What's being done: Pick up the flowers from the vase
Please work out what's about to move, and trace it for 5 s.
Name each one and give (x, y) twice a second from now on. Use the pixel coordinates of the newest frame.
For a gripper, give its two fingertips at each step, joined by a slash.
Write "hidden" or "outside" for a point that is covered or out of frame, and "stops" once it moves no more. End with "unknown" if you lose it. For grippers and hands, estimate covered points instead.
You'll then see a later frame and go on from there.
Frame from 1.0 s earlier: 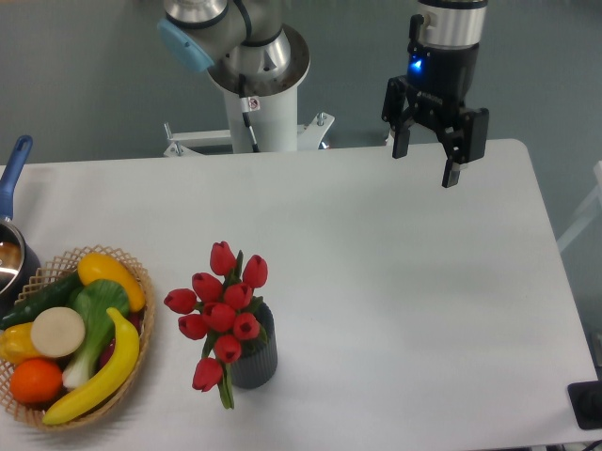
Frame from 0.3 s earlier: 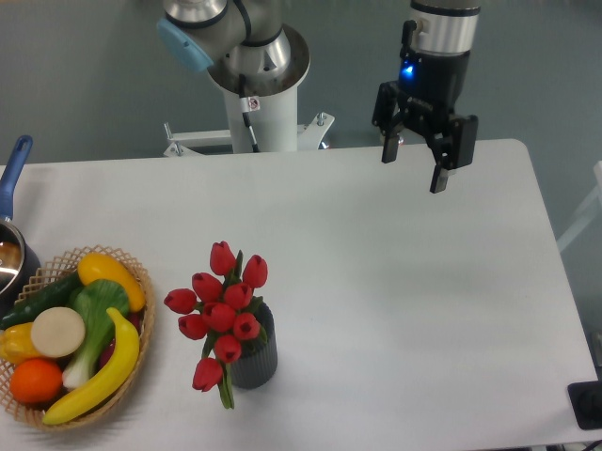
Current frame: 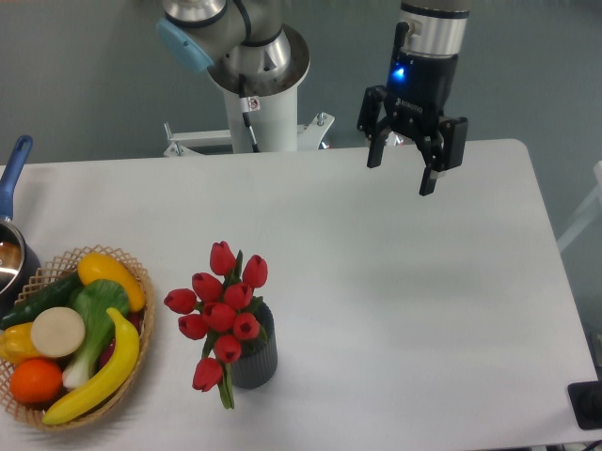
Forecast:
gripper: (420, 191)/(372, 165) (402, 205)/(345, 180) (354, 224)/(303, 193) (336, 241)/(288, 208) (320, 281)/(274, 240) (308, 302)/(265, 258) (289, 314)/(249, 270) (277, 320)/(239, 274) (265, 331)/(229, 284) (253, 344)/(219, 296) (242, 348)/(209, 299)

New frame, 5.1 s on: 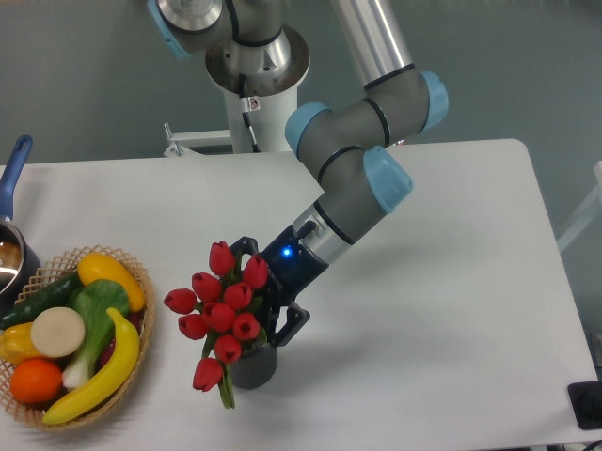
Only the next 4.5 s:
red tulip bouquet: (223, 317) (218, 315) (213, 313) (215, 304) (219, 294) (221, 270) (238, 250) (265, 235) (295, 221) (314, 210)
gripper: (241, 348)/(209, 299) (230, 343)/(208, 308) (224, 337)/(208, 314) (224, 335)/(210, 317) (229, 321)/(214, 302) (217, 298)/(200, 278) (232, 287)/(211, 265) (256, 278)/(234, 255) (278, 267)/(254, 244) (304, 261)/(279, 238)

